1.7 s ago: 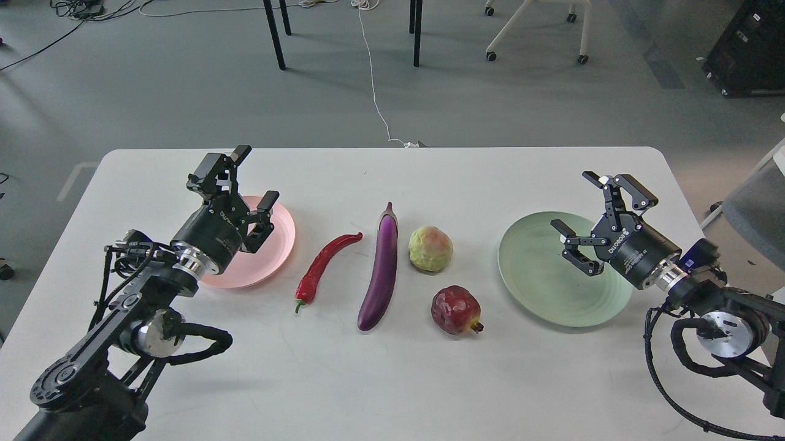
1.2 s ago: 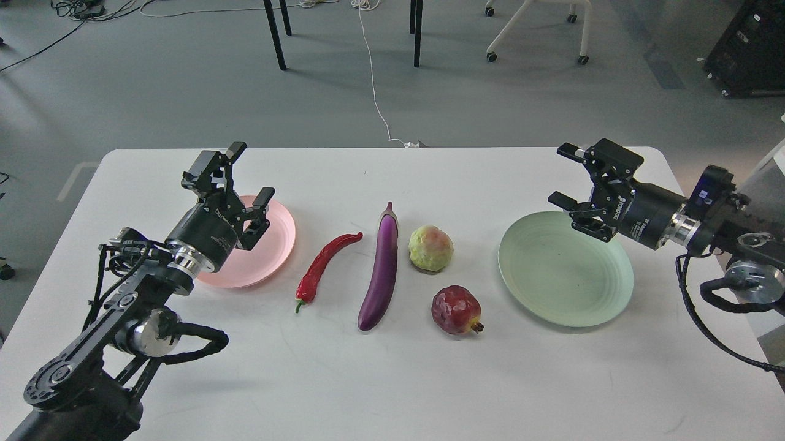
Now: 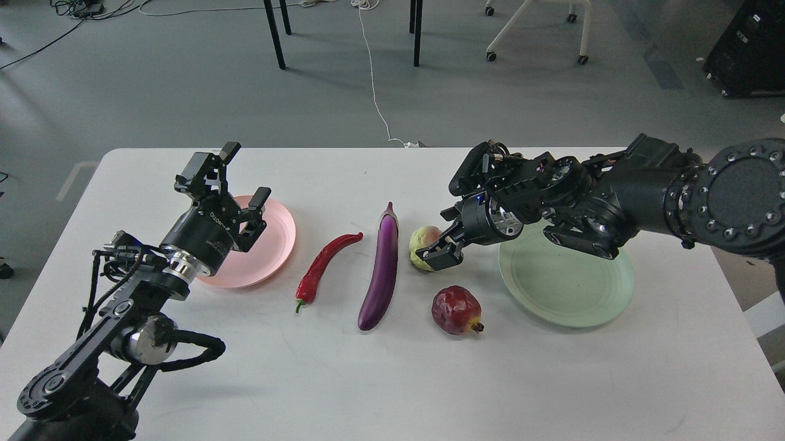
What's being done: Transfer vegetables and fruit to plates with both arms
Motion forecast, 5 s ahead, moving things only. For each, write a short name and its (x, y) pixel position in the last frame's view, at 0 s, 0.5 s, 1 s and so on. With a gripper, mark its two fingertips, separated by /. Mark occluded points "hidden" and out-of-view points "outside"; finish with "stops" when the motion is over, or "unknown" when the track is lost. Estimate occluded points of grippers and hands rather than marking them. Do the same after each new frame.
green-pink peach: (430, 249) (460, 226) (490, 204) (546, 206) (569, 226) (586, 241) (586, 241) hidden (586, 241) stops
dark red pomegranate: (456, 310) (456, 310) (456, 310) (456, 310) (456, 310) (456, 310) (456, 310) (456, 298) (497, 261) (565, 261) (567, 278)
robot's right gripper: (421, 257)/(444, 222) (428, 250)/(441, 234) (449, 213)/(462, 197) (567, 220)/(583, 203) (575, 250)/(604, 221) (502, 248)/(530, 219) (442, 313)/(466, 279) (449, 316)/(460, 299) (485, 249)/(498, 232) (563, 274)/(585, 249) (543, 261)/(572, 233)

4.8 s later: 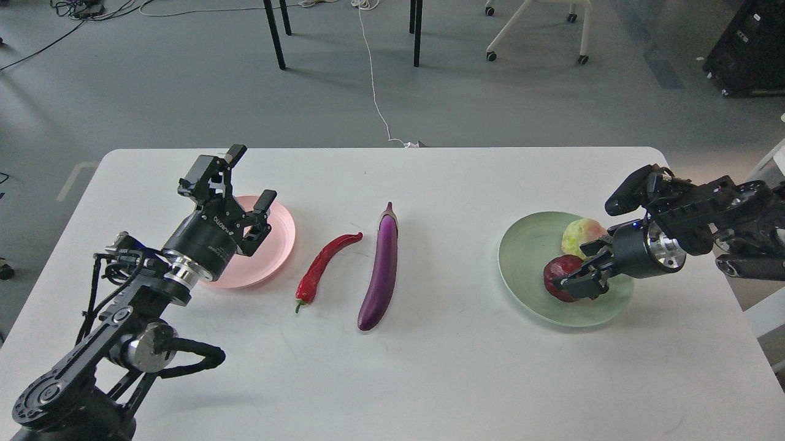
red chili pepper: (323, 265) (323, 265) (323, 265) (323, 265) (323, 265) (317, 264) (239, 230) (224, 233) stops
purple eggplant: (381, 268) (381, 268) (381, 268) (381, 268) (381, 268) (381, 268) (381, 268) (381, 268) (381, 268) (381, 267) (368, 255)
robot's left gripper: (237, 149)/(270, 190) (230, 144)/(262, 185) (338, 211)/(314, 218) (354, 253)/(329, 226) (338, 267)/(323, 251) (334, 261)/(331, 258) (262, 225)/(250, 217) (261, 226)/(224, 210) (385, 241)/(348, 223) (402, 264)/(368, 250) (383, 270)/(379, 268)
robot's right gripper: (556, 286)/(584, 256) (514, 153)/(544, 165) (610, 120)/(576, 164) (626, 129)/(590, 174) (630, 129)/(594, 173) (630, 131)/(594, 176) (627, 132)/(591, 176) (627, 133)/(592, 177) (627, 135)/(592, 179) (633, 137)/(597, 181) (637, 137)/(602, 181)

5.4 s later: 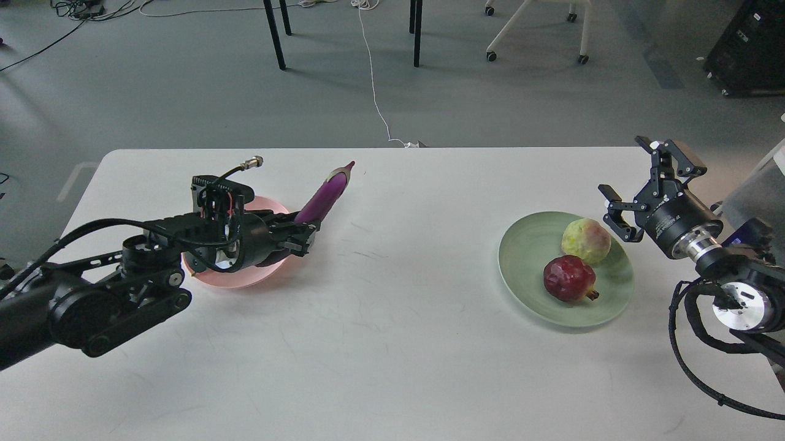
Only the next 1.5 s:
purple eggplant: (304, 218) (238, 244) stops
robot's left gripper: (315, 228)/(310, 226) (258, 248)/(217, 240) (298, 145)/(282, 175) (238, 128)/(270, 170)
robot's right gripper: (634, 138)/(598, 182) (632, 138)/(597, 181) (634, 123)/(597, 168) (611, 122)/(573, 166)

